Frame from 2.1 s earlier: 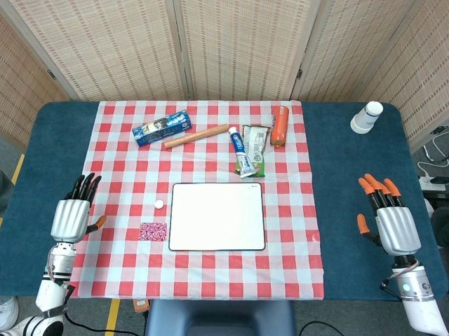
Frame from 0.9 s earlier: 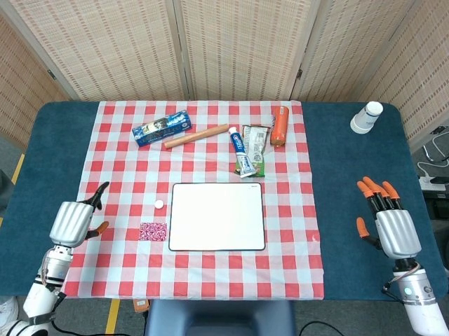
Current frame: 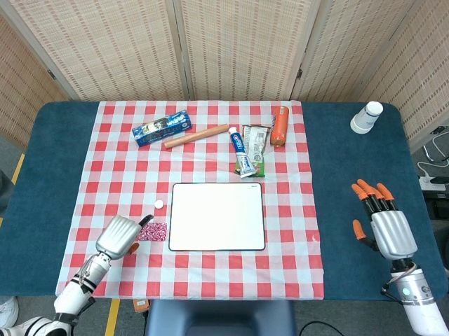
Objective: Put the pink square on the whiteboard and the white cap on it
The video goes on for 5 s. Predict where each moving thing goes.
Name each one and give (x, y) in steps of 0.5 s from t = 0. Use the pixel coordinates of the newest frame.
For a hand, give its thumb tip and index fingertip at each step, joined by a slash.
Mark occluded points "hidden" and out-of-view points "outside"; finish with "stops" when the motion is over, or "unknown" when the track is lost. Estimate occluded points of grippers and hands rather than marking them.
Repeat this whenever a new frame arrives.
pink patterned card: (153, 232) (153, 232) (153, 232) (153, 232) (153, 232) (153, 232) (153, 232) (153, 232) (154, 231) (163, 226) (186, 220)
left robot hand: (138, 244)/(152, 216) (142, 245)/(152, 213) (149, 242)/(158, 211) (151, 244)/(158, 216) (153, 244)/(158, 218) (153, 243)/(158, 218) (152, 243)/(156, 219) (151, 243)/(155, 220) (151, 241)/(155, 220) (159, 236)/(163, 215) (182, 229)/(188, 209)

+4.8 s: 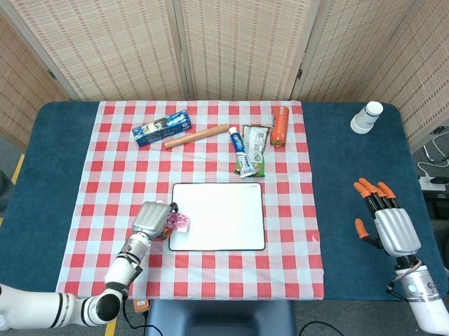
pink patterned card: (175, 221) (203, 218) (220, 214) (217, 209) stops
left robot hand: (171, 231)/(176, 210) (199, 227)/(205, 206) (217, 223)/(223, 203) (213, 224)/(220, 196) (169, 209)/(172, 186) (156, 210)/(157, 192) (163, 211)/(166, 194) (161, 211)/(163, 195) stops

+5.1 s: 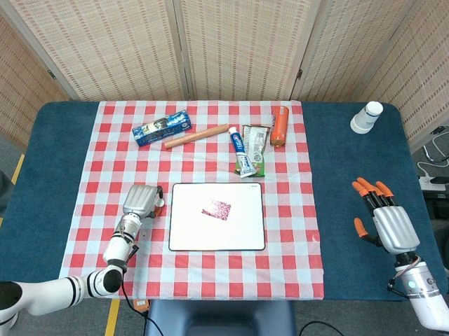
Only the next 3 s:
small white cap: (160, 202) (203, 204) hidden (224, 206) stops
left robot hand: (160, 209)/(161, 195) (201, 211)/(206, 198) (230, 217)/(239, 202) (224, 213)/(230, 199) (220, 213)/(226, 196) (215, 212)/(228, 182) (163, 201)/(167, 171)
right robot hand: (356, 218)/(353, 183) (358, 220)/(356, 183) (365, 220)/(363, 183) (363, 219)/(361, 182) (363, 218)/(361, 181) (363, 218)/(361, 181) (359, 214)/(359, 177)

